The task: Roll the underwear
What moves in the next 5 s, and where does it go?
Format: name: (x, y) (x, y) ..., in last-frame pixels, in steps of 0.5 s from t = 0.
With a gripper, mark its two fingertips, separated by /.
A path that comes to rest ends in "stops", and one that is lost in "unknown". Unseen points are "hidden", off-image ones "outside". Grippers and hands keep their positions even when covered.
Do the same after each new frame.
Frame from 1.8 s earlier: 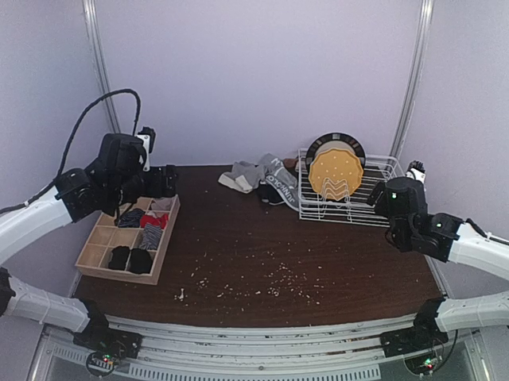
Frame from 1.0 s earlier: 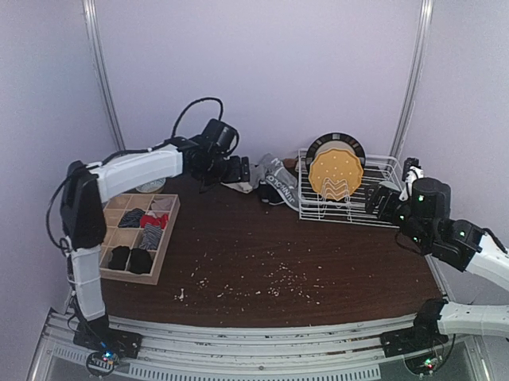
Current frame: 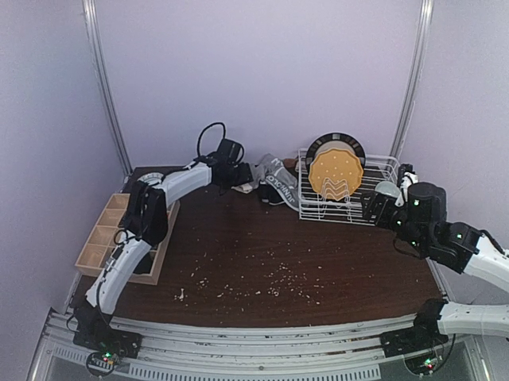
gray underwear with cream waistband: (243, 176) (236, 173) (237, 245) (240, 304) (244, 308) (249, 307) (288, 299) (288, 297) (289, 279) (291, 262) (265, 266)
left gripper: (250, 172)/(251, 179) (236, 159)/(236, 165) (245, 202)/(239, 214) (234, 257)/(226, 273) (224, 275)/(217, 289) (233, 282)/(228, 291) (259, 279)/(252, 292) (279, 278)/(273, 285) (262, 258)/(258, 264) (244, 238)/(242, 243) (234, 226)/(232, 231)
right gripper: (370, 198)/(363, 217) (371, 195)/(369, 216) (358, 206)/(360, 226) (315, 250)/(321, 267) (290, 287)/(298, 301) (290, 303)/(297, 316) (314, 284)/(322, 298) (319, 282)/(325, 296) (328, 271)/(332, 280) (336, 260)/(339, 265) (317, 266)/(321, 271)

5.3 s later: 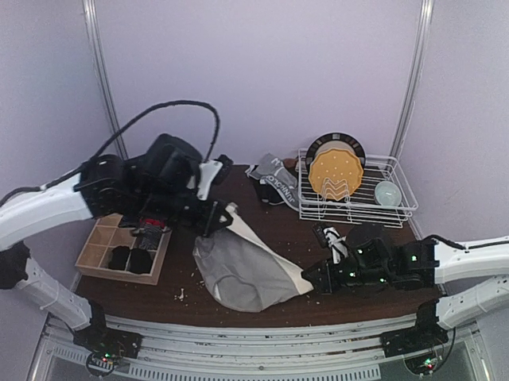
gray underwear with cream waistband: (247, 267) (280, 281) (285, 283) (282, 283) (284, 281) (302, 277) (299, 277) (290, 274) (279, 269) (281, 273) (277, 285)
left gripper: (231, 217)/(229, 222) (252, 246)/(244, 259) (247, 266)/(240, 279) (240, 274)/(234, 288) (231, 277)/(227, 292) (248, 254)/(245, 269) (249, 257)/(246, 271) (226, 275)/(222, 289) (201, 277)/(196, 294) (194, 273)/(187, 290) (200, 278)/(195, 295)
right gripper: (301, 273)/(305, 279) (327, 279)/(332, 294) (324, 285)/(331, 298) (323, 297)/(329, 307) (313, 289)/(319, 301) (317, 264)/(324, 277) (311, 278)/(318, 291) (302, 277)/(308, 290) (268, 265)/(275, 278) (230, 283)/(241, 295) (241, 307)/(256, 320)

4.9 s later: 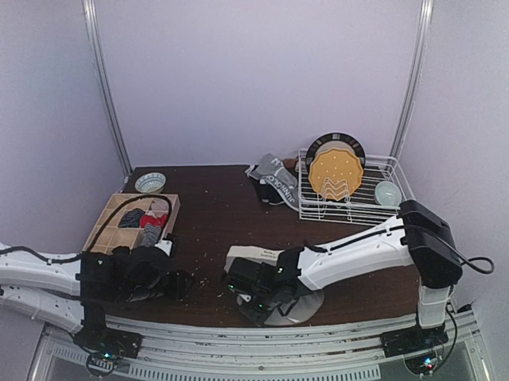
gray underwear with cream waistband: (276, 284) (280, 289) (280, 289) (278, 285) (273, 279) (275, 278) (283, 278) (291, 278) (291, 278) (288, 280) (286, 283)
left gripper: (193, 279)/(187, 295) (224, 275)/(221, 292) (230, 268)/(228, 279) (241, 254)/(239, 263) (252, 239)/(248, 248) (245, 241)/(241, 251) (237, 244)/(233, 255) (230, 245)/(227, 258) (245, 234)/(241, 246) (237, 242)/(235, 253) (254, 238)/(249, 245)
right gripper: (240, 310)/(254, 322) (245, 298)/(262, 312) (259, 294)/(273, 309) (273, 290)/(283, 304) (288, 284)/(296, 298) (304, 277)/(311, 290) (313, 267)/(319, 279) (322, 257)/(327, 268) (327, 250)/(329, 260) (328, 255)/(329, 266) (328, 264)/(332, 274)

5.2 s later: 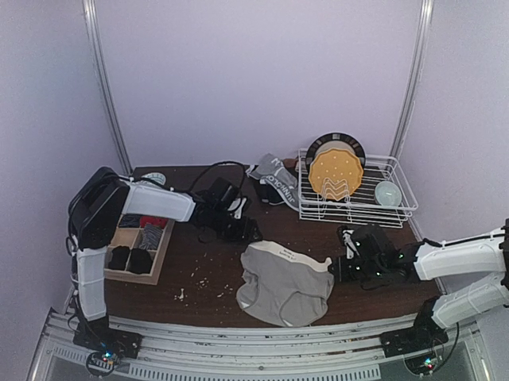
gray underwear with cream waistband: (285, 284) (286, 267) (278, 255) (277, 258) (281, 262) (286, 265) (292, 266) (297, 268) (301, 270) (299, 271) (292, 271)
left gripper: (262, 236)/(255, 242) (251, 226)/(247, 231) (229, 229)/(228, 234) (230, 233)/(228, 239) (239, 231)/(237, 240) (248, 236)/(244, 248) (255, 252)/(250, 265) (258, 266)/(253, 279) (259, 278)/(254, 290) (257, 286)/(250, 299) (248, 288)/(242, 301)
right gripper: (328, 268)/(333, 277) (332, 247)/(335, 254) (333, 237)/(335, 242) (332, 242)/(333, 248) (332, 245)/(332, 254) (332, 250)/(333, 261) (332, 257)/(336, 268) (334, 259)/(338, 269) (336, 258)/(340, 267) (324, 252)/(328, 260) (297, 244)/(302, 252)

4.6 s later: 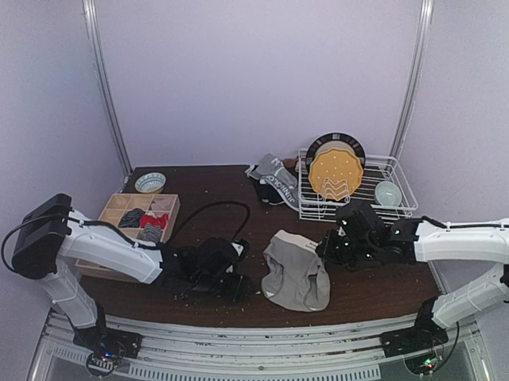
gray underwear with cream waistband: (297, 271) (290, 271) (283, 268) (282, 267) (282, 267) (282, 267) (282, 269) (280, 282) (278, 293) stops
left gripper: (254, 287)/(247, 300) (246, 288)/(240, 302) (240, 290)/(232, 304) (258, 276)/(249, 291) (274, 267)/(264, 280) (273, 275)/(266, 286) (269, 279)/(263, 290) (263, 294)/(256, 305) (257, 303)/(249, 314) (253, 302)/(245, 314) (250, 303)/(242, 314)
right gripper: (316, 248)/(320, 256) (291, 243)/(297, 250) (266, 239)/(272, 247) (283, 246)/(289, 256) (298, 251)/(303, 263) (297, 244)/(302, 254) (291, 250)/(296, 260) (292, 260)/(297, 270) (281, 259)/(287, 269) (262, 258)/(269, 266) (267, 260)/(274, 268)

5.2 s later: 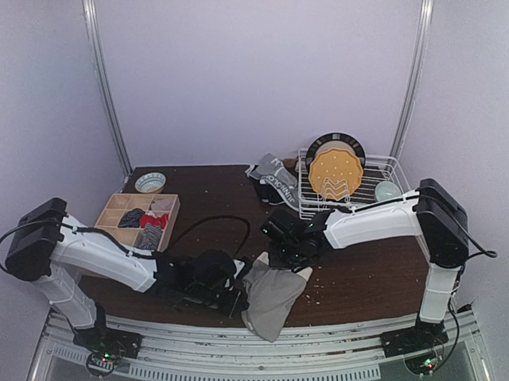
gray underwear with cream waistband: (274, 294) (267, 292) (263, 291) (262, 291) (261, 291) (255, 290) (250, 289) (247, 288) (247, 288) (249, 285) (254, 277)
left gripper: (249, 303)/(241, 314) (243, 295)/(235, 308) (239, 297)/(230, 309) (243, 298)/(234, 310) (243, 295)/(233, 309) (237, 296)/(227, 309) (230, 296)/(222, 309) (227, 283)/(218, 299) (242, 279)/(232, 293) (244, 287)/(234, 304) (251, 267)/(242, 284)
right gripper: (269, 260)/(276, 268) (268, 249)/(275, 258) (260, 252)/(268, 260) (259, 252)/(267, 260) (256, 252)/(264, 260) (251, 252)/(259, 260) (245, 252)/(253, 260) (243, 242)/(250, 252) (268, 261)/(275, 272) (279, 262)/(284, 271) (283, 257)/(288, 265)

